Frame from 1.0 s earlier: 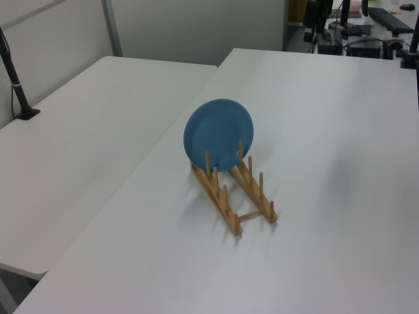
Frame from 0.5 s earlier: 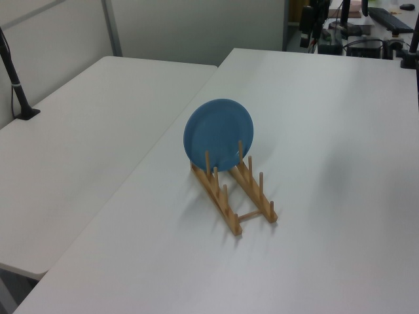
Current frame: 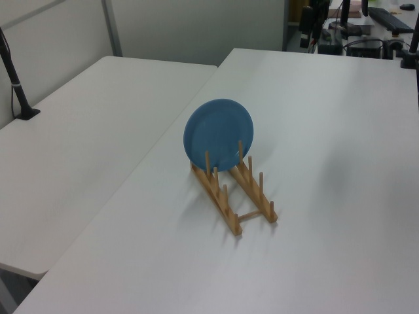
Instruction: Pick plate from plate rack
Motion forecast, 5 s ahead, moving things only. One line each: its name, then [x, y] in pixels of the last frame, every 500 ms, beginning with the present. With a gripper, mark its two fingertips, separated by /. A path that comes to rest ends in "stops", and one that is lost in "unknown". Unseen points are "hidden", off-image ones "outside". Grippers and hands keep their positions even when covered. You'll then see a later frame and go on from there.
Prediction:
blue plate: [219, 135] [219, 135] [219, 135] [219, 135] [219, 135] [220, 137] [206, 126] [216, 100] [281, 76] [321, 81] [328, 107]
wooden plate rack: [231, 183] [231, 183] [231, 183] [231, 183] [231, 183] [231, 183] [219, 184] stops
gripper: [315, 39]/[304, 48] [314, 39]/[304, 48] [306, 38]/[299, 47] [262, 56]/[258, 69] [237, 88]/[229, 102] [228, 109]/[224, 116] [225, 109]/[224, 110] [233, 81]/[232, 83] [297, 50]/[297, 51] [328, 56]/[329, 57] [335, 93]/[335, 93]

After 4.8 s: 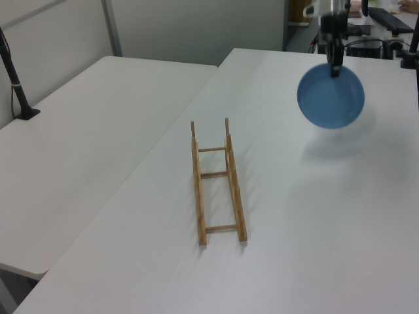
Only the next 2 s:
blue plate: [331, 96] [325, 118] [327, 127] [325, 131] [323, 132]
gripper: [334, 77]/[335, 77] [329, 102]/[330, 103] [327, 109]/[328, 111] [322, 87]/[323, 90] [325, 44]/[316, 46]

